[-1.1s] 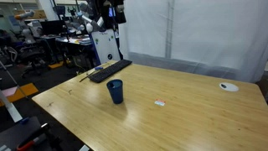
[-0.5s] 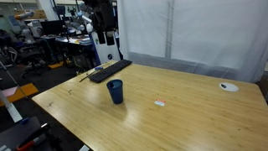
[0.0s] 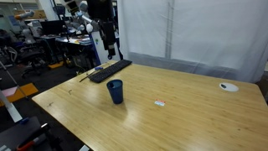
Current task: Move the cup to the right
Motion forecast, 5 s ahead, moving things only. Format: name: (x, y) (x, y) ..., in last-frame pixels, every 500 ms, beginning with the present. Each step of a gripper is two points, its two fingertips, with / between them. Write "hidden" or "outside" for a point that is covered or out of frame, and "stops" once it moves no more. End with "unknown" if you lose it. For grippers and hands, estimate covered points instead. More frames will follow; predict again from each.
gripper: (114, 55)/(108, 50) (115, 68)/(110, 61) (113, 78)/(108, 71) (116, 82)/(111, 74) (117, 83)/(113, 75) (116, 89)/(113, 81) (120, 92)/(119, 83) (118, 93)/(117, 85) (117, 97)/(117, 87) (117, 97)/(117, 92) (117, 91)/(117, 90)

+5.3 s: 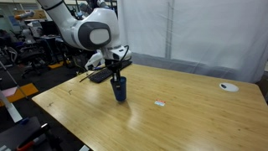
dark blue plastic cup: (119, 89) (132, 90) (148, 95) (154, 106) (155, 115) (157, 114) stops
gripper: (119, 89)/(119, 89) (131, 91)/(131, 90) (146, 98)/(147, 97) (151, 111)/(151, 110) (151, 121)/(152, 120) (153, 119)/(153, 118) (154, 121)/(154, 119) (151, 126)/(155, 115) (151, 123)/(158, 105) (144, 112)/(151, 94) (128, 100)/(138, 84)

